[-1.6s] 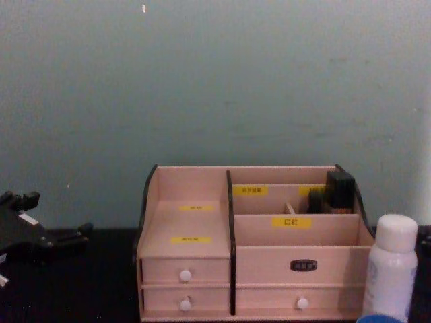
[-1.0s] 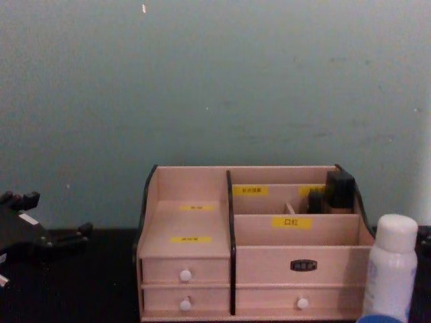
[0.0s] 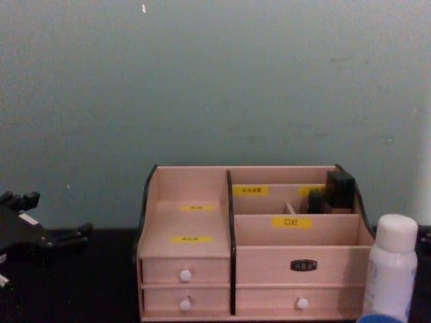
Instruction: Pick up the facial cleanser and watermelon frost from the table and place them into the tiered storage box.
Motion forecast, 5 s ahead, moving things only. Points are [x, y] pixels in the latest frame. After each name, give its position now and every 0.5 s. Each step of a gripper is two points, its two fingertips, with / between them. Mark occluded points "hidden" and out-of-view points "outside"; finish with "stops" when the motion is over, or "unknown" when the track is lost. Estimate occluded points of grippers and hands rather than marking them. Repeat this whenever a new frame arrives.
right gripper: [403, 236]/[430, 206] outside outside outside [418, 319]/[413, 279] [393, 301]/[406, 264] [380, 294]/[397, 260] [372, 288]/[391, 256] [365, 283]/[386, 253] [362, 282]/[385, 255] [360, 281]/[383, 256]

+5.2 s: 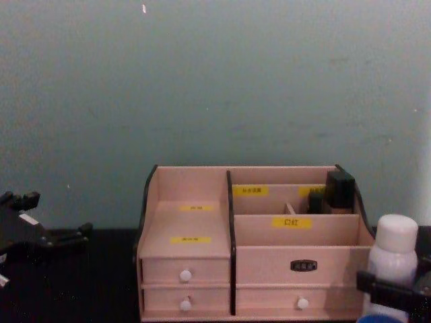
white spray bottle: [391, 275] [393, 274] [397, 270] [404, 261] [407, 220] [393, 178] [361, 166] [331, 154] [314, 146] [299, 147] [286, 148]
right gripper: [359, 281]/[383, 256] [362, 279]/[383, 258] [367, 272]/[386, 255] [375, 258]/[393, 244] [381, 211]/[400, 199] [367, 170]/[388, 161] [335, 159]/[357, 150] [306, 148]/[329, 139] [289, 140]/[312, 132] [275, 141]/[298, 134] [264, 143]/[287, 135]

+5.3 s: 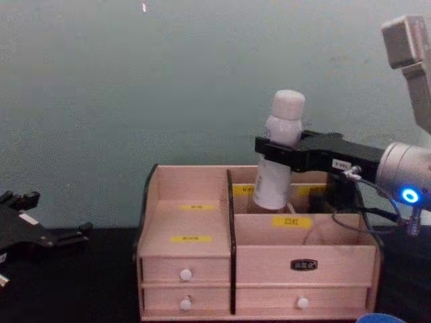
white spray bottle: [279, 150] [275, 159] [275, 168] [275, 176] [274, 180] [268, 191] stops
right gripper: [257, 145]/[279, 137] [252, 155]/[276, 145] [252, 164]/[276, 154] [252, 173]/[276, 162] [252, 174]/[278, 162] [250, 175]/[285, 160] [247, 175]/[286, 157] [261, 163]/[300, 144] [301, 155]/[342, 134] [351, 195]/[388, 168] [382, 248]/[410, 217]

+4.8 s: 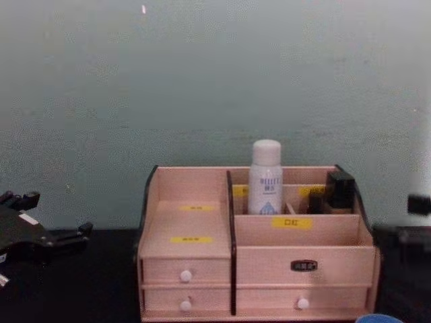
right gripper: [378, 236]/[409, 204] [387, 265]/[410, 236] [395, 294]/[410, 267] [403, 322]/[411, 299] [396, 322]/[405, 306] [389, 322]/[399, 313] [380, 322]/[392, 319] [377, 322]/[385, 320] [376, 322]/[379, 320] [376, 322]/[372, 320] [376, 322]/[366, 320]

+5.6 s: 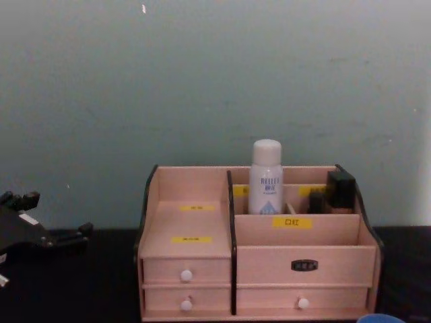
frosted jar with blue lid: [377, 322] [377, 322] [377, 322] [377, 322] [374, 322] [372, 322] [359, 315] [332, 296] [292, 266] [263, 242] [241, 230]
right gripper: [376, 322]/[358, 320] [376, 322]/[353, 322] [376, 322]/[350, 322] [376, 322]/[347, 322] [375, 322]/[345, 314] [374, 322]/[344, 307] [362, 316]/[329, 292] [334, 299]/[294, 265] [292, 266]/[290, 234] [261, 243]/[274, 214] [239, 231]/[254, 204]

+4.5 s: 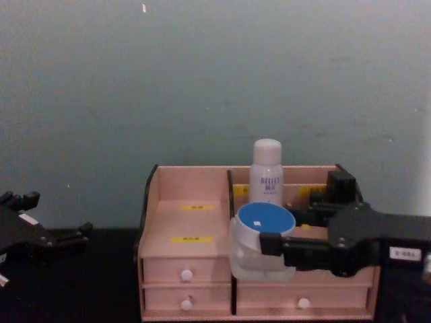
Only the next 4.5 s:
frosted jar with blue lid: [263, 242] [241, 230] [219, 219] [206, 215] [198, 215] stops
right gripper: [261, 243]/[274, 214] [239, 231]/[254, 204] [216, 219]/[234, 193] [202, 214]/[222, 189] [193, 213]/[216, 189] [192, 211]/[215, 188] [190, 211]/[213, 189] [190, 211]/[212, 190] stops

